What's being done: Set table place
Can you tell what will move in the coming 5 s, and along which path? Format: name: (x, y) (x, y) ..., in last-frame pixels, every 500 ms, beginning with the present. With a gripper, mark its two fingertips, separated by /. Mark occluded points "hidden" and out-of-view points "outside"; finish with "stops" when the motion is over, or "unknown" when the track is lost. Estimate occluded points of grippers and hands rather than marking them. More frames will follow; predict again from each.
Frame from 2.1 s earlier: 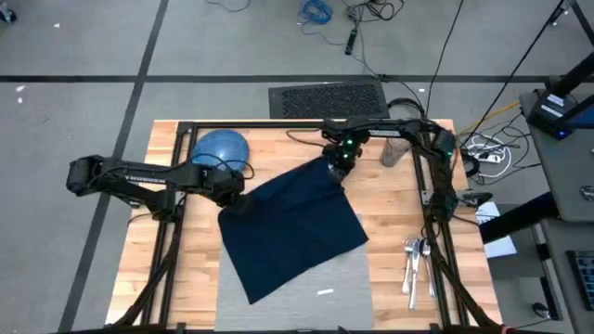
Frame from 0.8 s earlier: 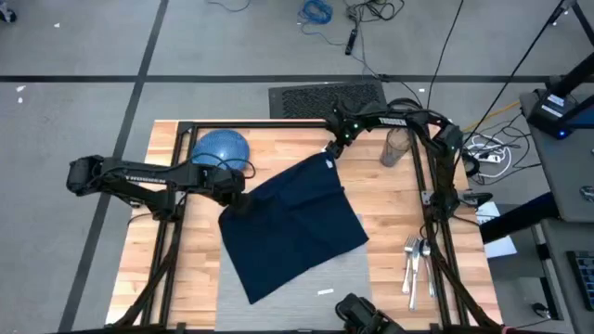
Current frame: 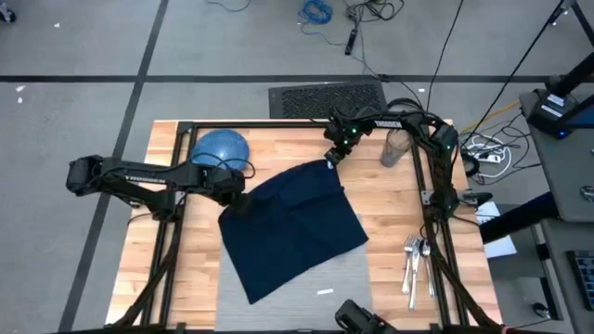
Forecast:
navy blue cloth napkin: (289, 225) (289, 223) (290, 220) (291, 218) (292, 217) (293, 216) (295, 217) (298, 217) (300, 218) (302, 227) (302, 233)
left gripper: (245, 214)/(249, 211) (241, 208)/(245, 204) (237, 198)/(240, 194) (235, 197)/(238, 193) (233, 198)/(237, 194) (232, 199)/(236, 196) (234, 202)/(237, 198) (235, 204)/(239, 200) (237, 206)/(240, 202) (239, 228)/(243, 224) (244, 251)/(248, 247)
right gripper: (328, 161)/(332, 164) (336, 155)/(340, 158) (344, 149)/(347, 152) (347, 149)/(351, 152) (349, 150)/(353, 153) (351, 151)/(355, 154) (357, 154)/(360, 157) (363, 157)/(366, 160) (368, 160)/(372, 163) (368, 177)/(371, 180) (365, 203)/(369, 207)

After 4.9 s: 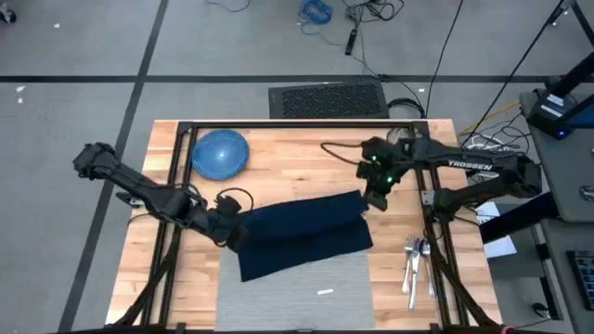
navy blue cloth napkin: (303, 233) (302, 234) (304, 232) (303, 222) (301, 212) (299, 209) (299, 210) (300, 215) (301, 221) (302, 228) (302, 233)
left gripper: (242, 249)/(246, 245) (251, 261)/(254, 257) (247, 240)/(251, 237) (243, 225)/(247, 222) (239, 211)/(243, 207) (240, 205)/(243, 202) (238, 201)/(241, 198) (238, 208)/(241, 204) (238, 217)/(241, 213) (238, 228)/(241, 224) (239, 242)/(243, 239)
right gripper: (365, 201)/(368, 205) (366, 212)/(369, 215) (361, 179)/(365, 183) (357, 161)/(361, 165) (354, 144)/(357, 148) (355, 140)/(358, 144) (359, 146)/(363, 149) (362, 153)/(366, 157) (364, 166)/(368, 170) (365, 180)/(369, 184) (365, 196)/(369, 199)

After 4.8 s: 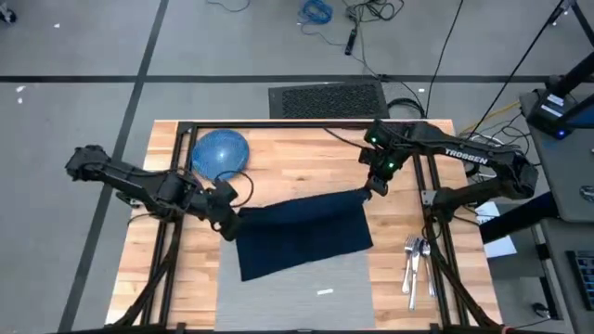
left gripper: (238, 234)/(241, 230) (241, 255)/(245, 251) (241, 273)/(245, 269) (239, 276)/(244, 272) (246, 262)/(251, 257) (253, 247)/(258, 242) (260, 232)/(265, 227) (262, 226)/(267, 222) (264, 221)/(269, 218) (265, 218)/(269, 215) (265, 215)/(270, 211)
right gripper: (366, 188)/(369, 192) (365, 207)/(368, 211) (369, 224)/(373, 226) (368, 233)/(373, 236) (358, 224)/(364, 227) (349, 215)/(355, 219) (340, 206)/(345, 211) (328, 184)/(331, 191) (330, 200)/(334, 206) (329, 200)/(333, 206) (325, 179)/(328, 187)

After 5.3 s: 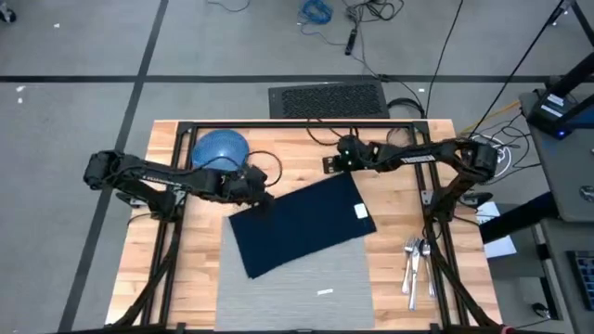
navy blue cloth napkin: (299, 225) (299, 225) (299, 225) (299, 225) (299, 225) (298, 224) (296, 220) (298, 219) (310, 215) (317, 214) (318, 217)
left gripper: (266, 211)/(271, 207) (286, 195)/(292, 191) (285, 197)/(292, 194) (281, 208)/(288, 206) (280, 229)/(286, 227) (278, 234)/(283, 232) (279, 234)/(285, 232) (277, 231)/(282, 229) (274, 232)/(279, 230) (273, 236)/(278, 234) (275, 245)/(281, 243)
right gripper: (324, 162)/(326, 172) (340, 205)/(344, 212) (341, 222)/(345, 228) (332, 193)/(336, 200) (332, 180)/(337, 187) (328, 180)/(333, 187) (323, 172)/(328, 180) (324, 178)/(329, 185) (331, 195)/(336, 202) (333, 202)/(338, 208) (328, 193)/(333, 200)

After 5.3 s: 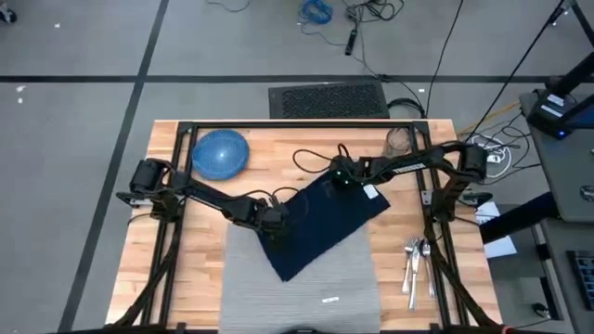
navy blue cloth napkin: (318, 219) (318, 213) (317, 212) (317, 213) (316, 209) (312, 207) (305, 203) (305, 203) (310, 205) (314, 206) (308, 204)
left gripper: (277, 250)/(282, 248) (276, 237)/(281, 235) (263, 240)/(269, 238) (257, 250)/(264, 248) (261, 249)/(267, 246) (255, 253)/(262, 250) (257, 247)/(264, 244) (259, 232)/(265, 229) (262, 236)/(271, 231) (264, 241)/(275, 235) (259, 235)/(270, 230)
right gripper: (325, 188)/(329, 196) (324, 195)/(329, 202) (324, 197)/(329, 204) (323, 189)/(328, 197) (321, 182)/(326, 189) (320, 180)/(325, 187) (318, 177)/(322, 184) (318, 193)/(323, 201) (323, 194)/(328, 201) (327, 191)/(332, 198) (320, 187)/(325, 195)

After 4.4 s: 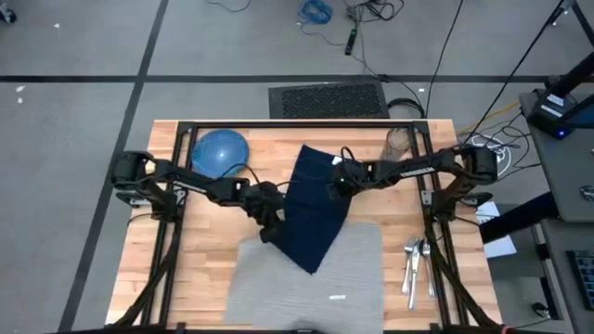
left gripper: (265, 242)/(277, 237) (260, 236)/(271, 231) (253, 234)/(264, 228) (243, 250)/(256, 240) (246, 251)/(258, 241) (257, 251)/(266, 242) (265, 251)/(271, 242) (262, 247)/(269, 239) (260, 243)/(266, 236) (256, 246)/(263, 237) (252, 248)/(261, 238)
right gripper: (329, 191)/(333, 199) (321, 188)/(326, 195) (314, 196)/(319, 205) (312, 220)/(321, 230) (308, 227)/(318, 237) (306, 241)/(316, 252) (304, 253)/(315, 263) (309, 251)/(320, 260) (314, 250)/(324, 258) (321, 267)/(334, 274) (328, 280)/(343, 288)

